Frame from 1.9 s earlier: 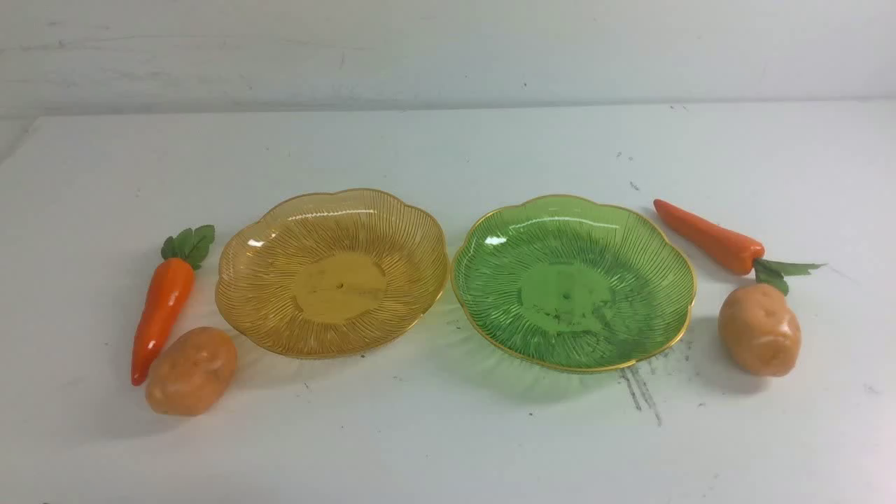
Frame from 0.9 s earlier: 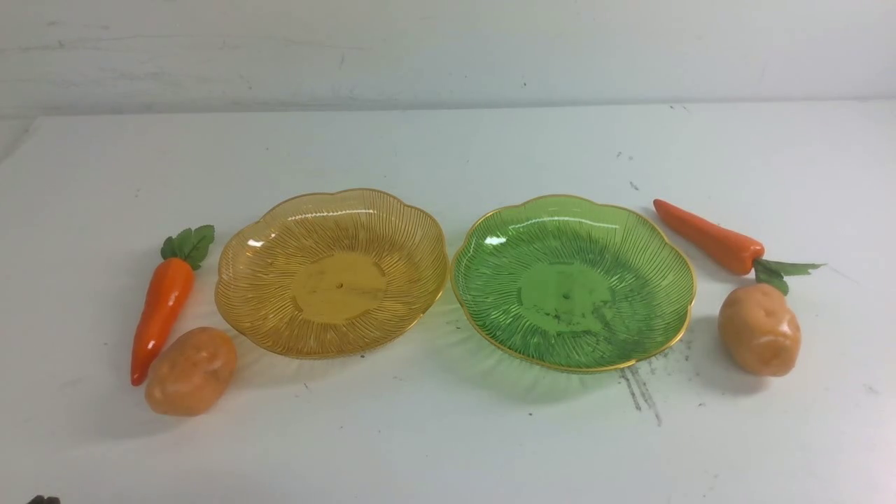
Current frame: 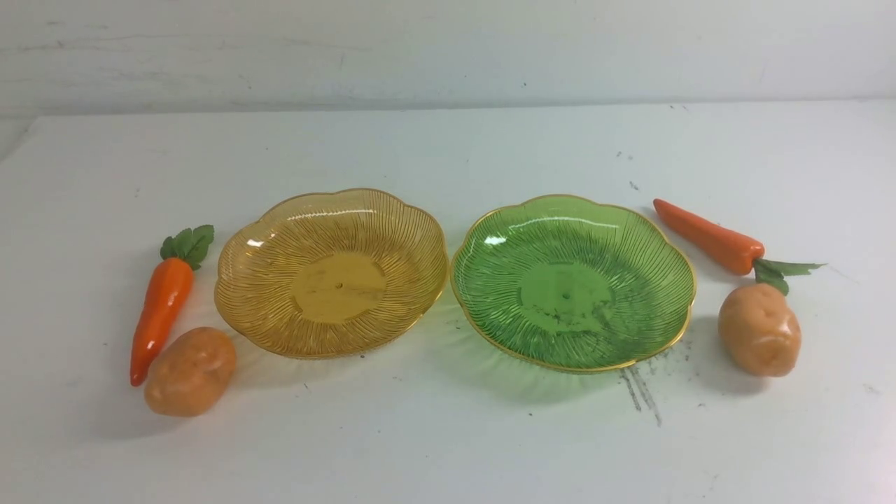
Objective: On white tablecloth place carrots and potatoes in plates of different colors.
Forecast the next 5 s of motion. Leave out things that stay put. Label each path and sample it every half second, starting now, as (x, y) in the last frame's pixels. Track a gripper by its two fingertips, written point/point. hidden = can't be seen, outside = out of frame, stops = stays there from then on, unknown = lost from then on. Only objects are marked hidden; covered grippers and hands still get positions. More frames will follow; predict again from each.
dimpled tan potato: (190, 371) (190, 371) (190, 372) (189, 373) (189, 374) (229, 276) (280, 284) (311, 296) stops
robot's left gripper: outside (136, 395)/(136, 395) (138, 361)/(138, 361) (154, 332)/(217, 356) (179, 365)/(236, 384) (178, 294)/(242, 303) (290, 275)/(346, 284) (266, 256)/(324, 267) (218, 225)/(218, 225) (145, 377)/(145, 377) (132, 376)/(132, 376)
robot's right gripper: outside outside outside (852, 368)/(854, 368) (849, 359)/(851, 358) (849, 357)/(850, 356) (847, 336)/(849, 336) (865, 278)/(867, 278) (873, 243)/(895, 244) (738, 299)/(818, 307) (714, 326)/(779, 333)

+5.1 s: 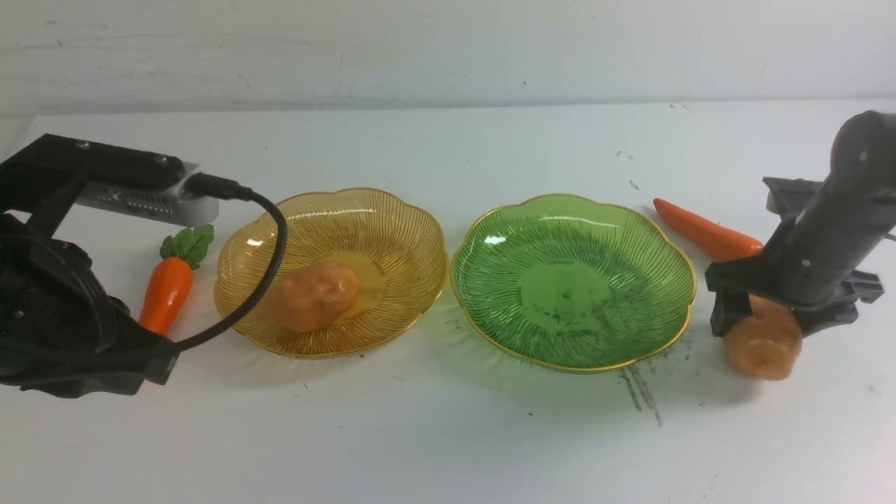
dimpled tan potato: (316, 294) (316, 294) (314, 295) (309, 297) (304, 300) stops
tan potato: (762, 335) (560, 220) (417, 244) (359, 255) (318, 253) (277, 251) stops
orange carrot with long leaves: (727, 246) (727, 246) (727, 246) (727, 246) (727, 246) (727, 246) (734, 227) (743, 203) (621, 219) (589, 283) (589, 283)
robot's left gripper: (131, 376)/(131, 376) (132, 350)/(132, 350) (127, 360)/(127, 360) (122, 369)/(122, 369) (121, 372)/(121, 372) (121, 372)/(121, 372) (121, 372)/(121, 372) (121, 372)/(121, 372) (120, 371)/(120, 371) (70, 360)/(70, 360) (74, 328)/(75, 328)
robot's right gripper: (718, 328)/(783, 334) (545, 170)/(604, 178) (342, 239)/(397, 236) (349, 257)/(412, 254) (601, 121)/(625, 110) (724, 183)/(743, 179) (688, 246)/(743, 237) (708, 196)/(735, 196) (575, 164)/(602, 162) (574, 207)/(628, 200) (765, 155)/(766, 155)

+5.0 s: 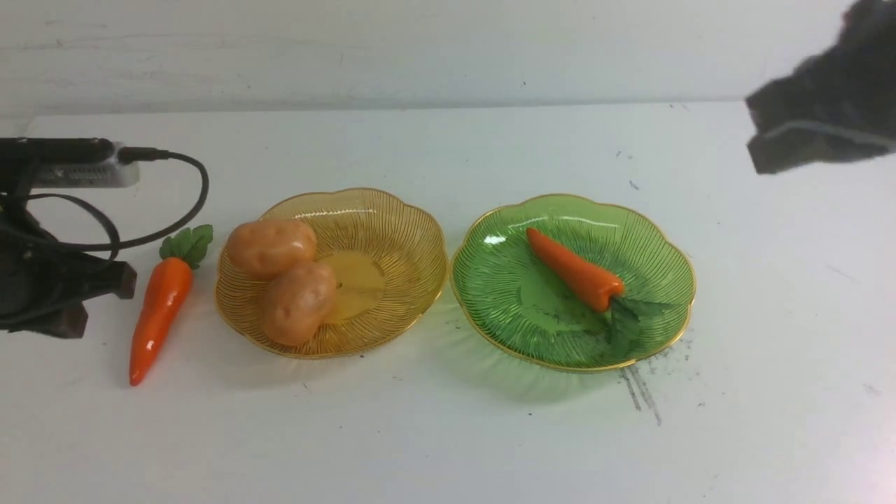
orange carrot with short leaves: (165, 297) (165, 297) (169, 303) (293, 165) (503, 191) (541, 277) stops
robot's left gripper: (74, 328)/(75, 328) (130, 283)/(182, 289) (161, 333)/(186, 336) (224, 184)/(253, 184) (508, 228)/(537, 231) (510, 248)/(569, 256) (468, 153)/(468, 153) (249, 236)/(249, 236) outside outside (24, 451)/(24, 451)
robot's right gripper: (765, 155)/(766, 155) outside outside outside outside outside outside outside outside outside outside

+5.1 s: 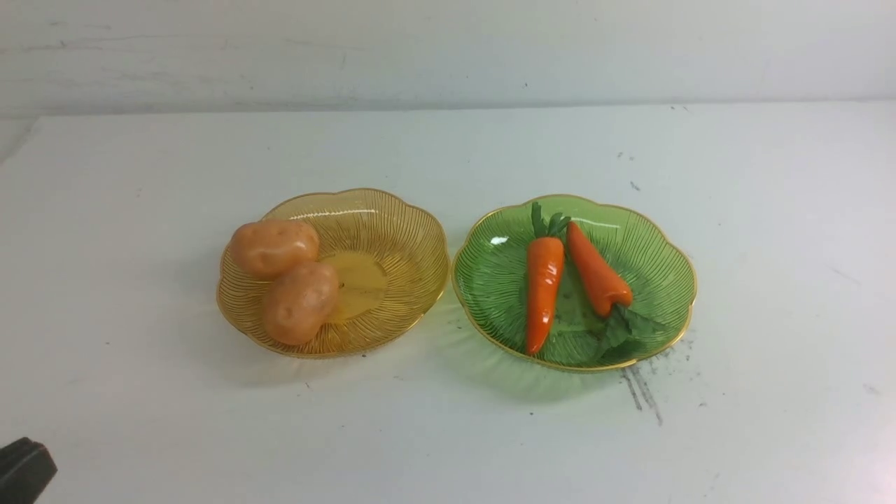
robot's left gripper: (37, 459)/(38, 459) outside stops

